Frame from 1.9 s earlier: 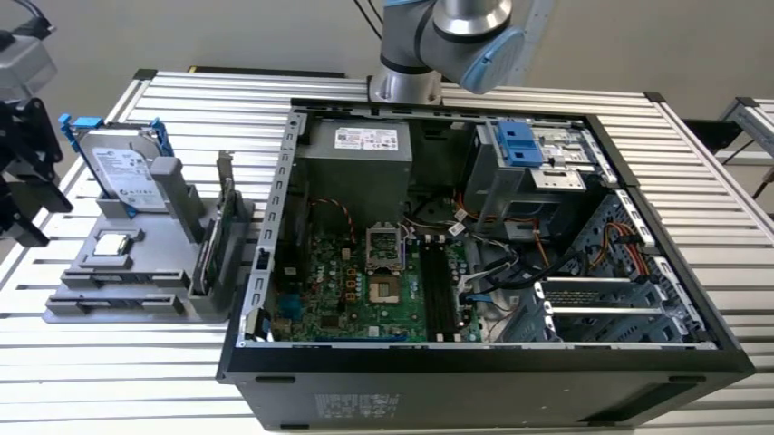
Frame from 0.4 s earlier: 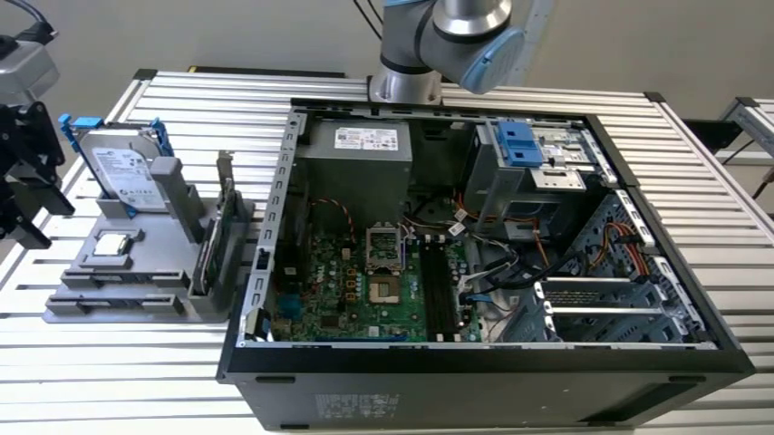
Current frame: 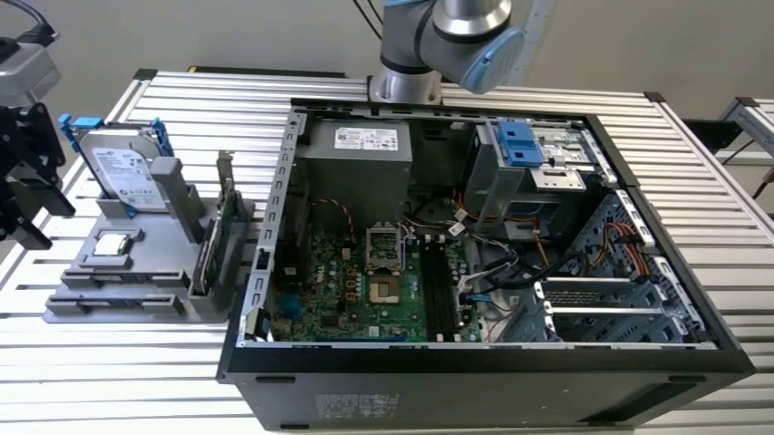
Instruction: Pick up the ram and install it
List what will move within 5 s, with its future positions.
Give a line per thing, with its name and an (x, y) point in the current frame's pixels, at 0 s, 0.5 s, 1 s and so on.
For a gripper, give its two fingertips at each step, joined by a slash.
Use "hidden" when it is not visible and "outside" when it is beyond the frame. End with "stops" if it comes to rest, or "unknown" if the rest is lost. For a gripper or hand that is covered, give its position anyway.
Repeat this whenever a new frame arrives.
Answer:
gripper: (14, 260)/(64, 189) (15, 261)/(65, 190) (15, 261)/(65, 191) (16, 262)/(66, 192) (18, 263)/(67, 193) (19, 264)/(68, 194) (20, 266)/(69, 196) (23, 268)/(71, 198) (26, 270)/(73, 200) (29, 272)/(76, 203) (32, 274)/(78, 205)

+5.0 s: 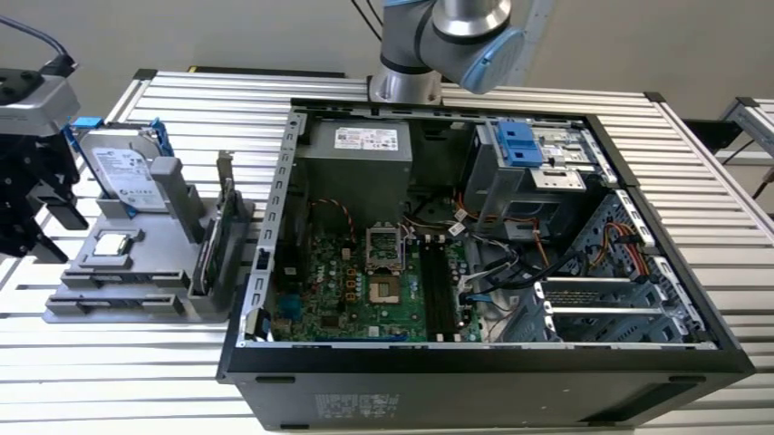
gripper: (32, 274)/(78, 205) (34, 276)/(79, 207) (37, 277)/(81, 208) (38, 279)/(83, 210) (41, 281)/(84, 212) (42, 282)/(85, 213) (44, 284)/(87, 215) (46, 285)/(88, 217) (48, 286)/(89, 218) stops

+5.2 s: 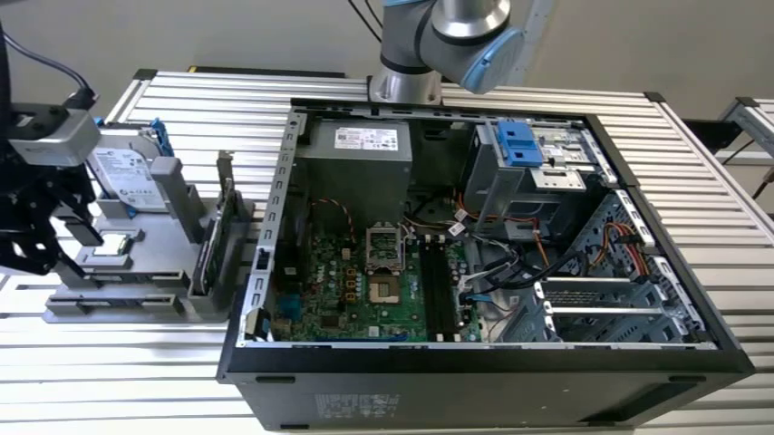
gripper: (52, 290)/(93, 222) (54, 291)/(94, 224) (55, 292)/(95, 224) (56, 293)/(95, 225) (59, 293)/(98, 225) (62, 293)/(100, 226) (63, 293)/(102, 226) (64, 294)/(102, 226) (65, 295)/(103, 228) (67, 298)/(105, 230) (69, 299)/(106, 233)

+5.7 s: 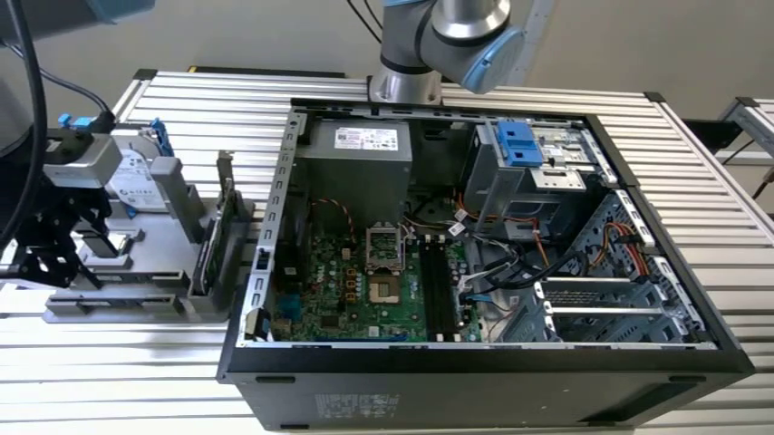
gripper: (72, 301)/(108, 235) (73, 303)/(109, 237) (75, 305)/(110, 238) (76, 306)/(112, 240) (78, 308)/(113, 242) (80, 309)/(114, 244) (82, 312)/(115, 246) (84, 314)/(117, 249) (87, 317)/(119, 252) (89, 319)/(119, 254) (90, 322)/(119, 258)

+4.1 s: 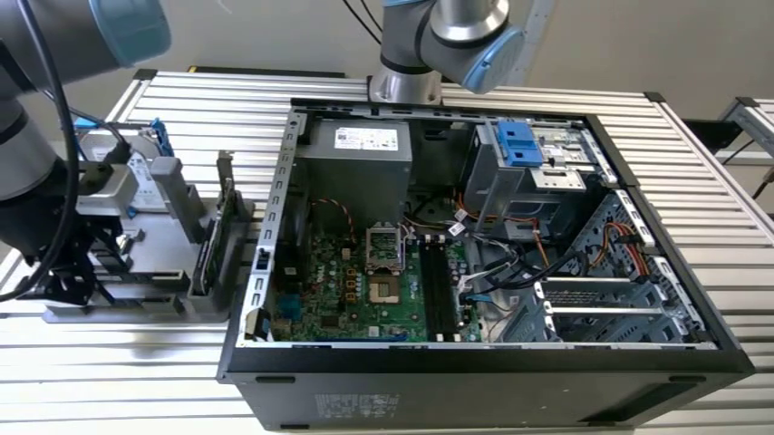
gripper: (88, 317)/(119, 252) (89, 320)/(120, 255) (90, 323)/(119, 258) (91, 325)/(120, 260) (91, 328)/(120, 263) (92, 331)/(120, 266) (93, 333)/(121, 268) (93, 333)/(121, 269) (93, 333)/(121, 269) (93, 333)/(121, 269) (113, 304)/(113, 304)

